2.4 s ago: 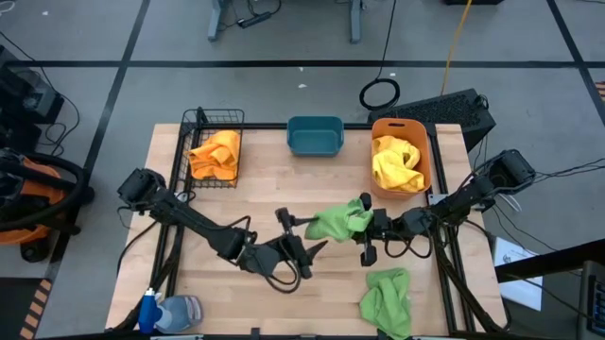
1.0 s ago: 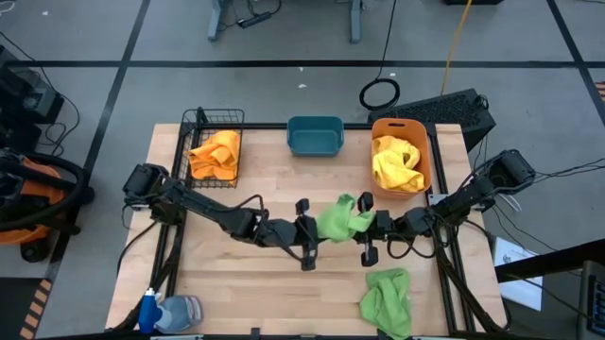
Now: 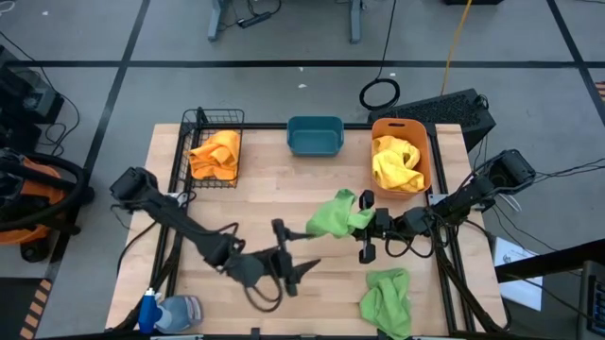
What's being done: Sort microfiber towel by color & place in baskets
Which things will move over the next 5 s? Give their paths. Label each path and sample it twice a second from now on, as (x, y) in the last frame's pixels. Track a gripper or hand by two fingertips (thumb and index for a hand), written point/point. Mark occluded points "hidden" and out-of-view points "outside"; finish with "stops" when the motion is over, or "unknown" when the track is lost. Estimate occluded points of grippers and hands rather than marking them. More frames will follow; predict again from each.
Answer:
green microfiber towel: (338, 216) (342, 218) (345, 219) (342, 209) (331, 181) (321, 156) (321, 140) (321, 134) (319, 134) (317, 136) (315, 137)
hand on the left: outside outside outside outside outside outside outside outside (273, 335)/(272, 319) (278, 338)/(277, 323) (281, 337)/(283, 325)
robot's left gripper: (316, 235)/(320, 259) (325, 215)/(331, 238) (335, 216)/(339, 239) (337, 226)/(337, 229) (325, 216)/(325, 217) (304, 156)/(304, 157) (305, 134)/(306, 136) (310, 132)/(311, 134) (303, 124)/(308, 134) (304, 121)/(310, 133) (314, 123)/(315, 125)
robot's right gripper: (335, 223)/(335, 222) (335, 223)/(335, 222) (335, 223)/(335, 222) (335, 224)/(335, 222) (332, 231)/(333, 215) (331, 231)/(335, 213) (345, 238)/(345, 219) (355, 246)/(353, 225) (355, 246)/(353, 225) (355, 246)/(353, 225) (353, 240)/(353, 219)

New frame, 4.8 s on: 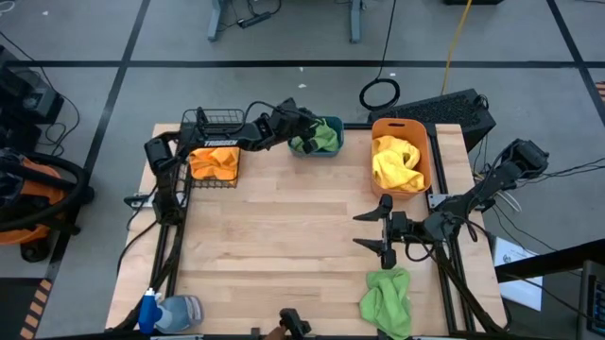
green microfiber towel: (387, 301) (387, 301) (387, 301) (387, 301) (387, 301) (387, 300) (387, 297) (387, 294) (381, 288) (354, 273) (331, 256)
hand on the left: (283, 338)/(285, 327) (278, 335)/(282, 322) (272, 336)/(273, 322) (266, 337)/(262, 325) outside outside outside outside outside outside outside
robot's left gripper: (313, 116)/(317, 125) (309, 128)/(310, 130) (305, 127)/(307, 128) (296, 130)/(298, 132) (304, 139)/(305, 141) (302, 222)/(302, 225) (294, 242)/(295, 245) (294, 242)/(295, 244) (295, 242)/(295, 245) (301, 249)/(302, 252) (295, 254)/(295, 257)
robot's right gripper: (353, 240)/(353, 219) (353, 240)/(353, 220) (353, 240)/(353, 220) (353, 240)/(353, 220) (354, 245)/(354, 226) (367, 280)/(365, 262) (382, 317)/(385, 295) (386, 311)/(394, 285) (381, 301)/(384, 285) (357, 280)/(358, 278) (344, 257)/(344, 255)

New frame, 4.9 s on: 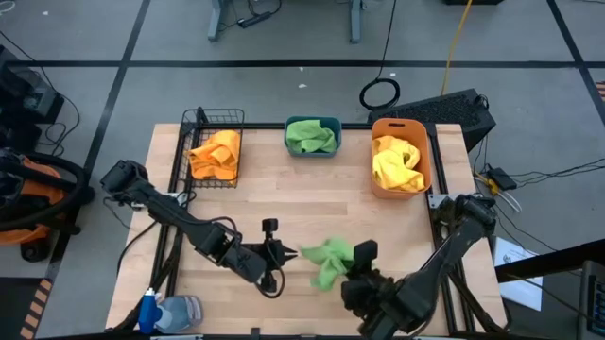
green microfiber towel: (331, 261) (355, 227) (330, 250) (320, 262) (313, 276) (315, 274) (316, 272) (312, 257) (313, 250) (316, 248) (315, 243)
robot's left gripper: (297, 252)/(297, 255) (292, 262)/(292, 265) (297, 249)/(299, 257) (282, 276)/(282, 290) (286, 263)/(287, 277) (304, 255)/(305, 272) (313, 252)/(313, 275) (314, 253)/(314, 254) (305, 228)/(305, 229) (313, 229)/(313, 230) (313, 233)/(314, 242)
robot's right gripper: (342, 263)/(342, 261) (368, 228)/(369, 225) (343, 251)/(343, 248) (333, 258)/(333, 255) (321, 266)/(320, 263) (318, 264)/(317, 262) (316, 262)/(316, 259) (312, 242)/(312, 235) (313, 259)/(312, 234) (311, 253)/(311, 228) (310, 232)/(310, 231)

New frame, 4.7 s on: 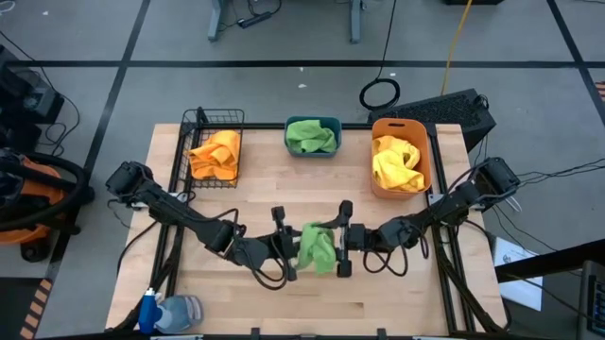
green microfiber towel: (317, 247) (314, 240) (318, 185) (316, 170) (314, 155) (313, 140) stops
hand on the right: outside outside outside outside outside (342, 337)/(347, 325) (341, 335)/(343, 322) (340, 333)/(340, 318) (342, 331)/(346, 316) (353, 335)/(359, 321) outside
robot's left gripper: (315, 234)/(316, 237) (300, 225)/(303, 237) (263, 208)/(268, 220) (247, 200)/(253, 210) (275, 231)/(276, 243) (271, 222)/(274, 233) stops
robot's right gripper: (310, 243)/(311, 226) (311, 229)/(312, 227) (322, 176)/(322, 176) (322, 135)/(322, 134) (309, 123)/(309, 123) (313, 138)/(313, 136) (310, 134)/(311, 132) (307, 137)/(308, 135) (307, 138)/(311, 130) (319, 139)/(323, 128) (313, 145)/(313, 144)

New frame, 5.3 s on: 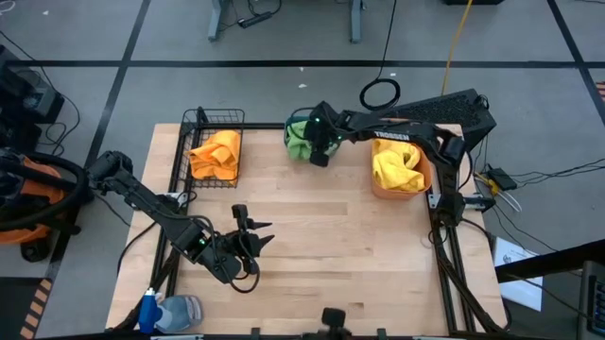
robot's right gripper: (310, 142)/(310, 142) (318, 131)/(318, 131) (314, 131)/(318, 121) (313, 157)/(313, 153) (311, 156)/(312, 148) (314, 156)/(314, 154) (311, 152)/(311, 151) (313, 158)/(313, 156) (310, 157)/(310, 156) (310, 140)/(310, 140) (316, 142)/(316, 142)

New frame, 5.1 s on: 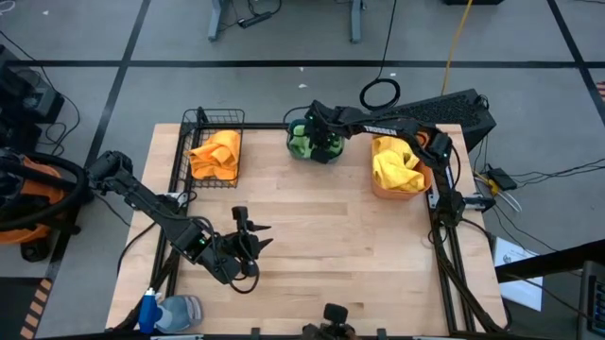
robot's right gripper: (317, 142)/(317, 141) (317, 151)/(320, 141) (312, 143)/(312, 143) (311, 140)/(311, 139) (326, 147)/(329, 138) (351, 145)/(351, 144) (340, 141)/(340, 141) (316, 134)/(316, 132) (304, 144)/(305, 132) (306, 130)/(306, 130) (314, 124)/(314, 124)

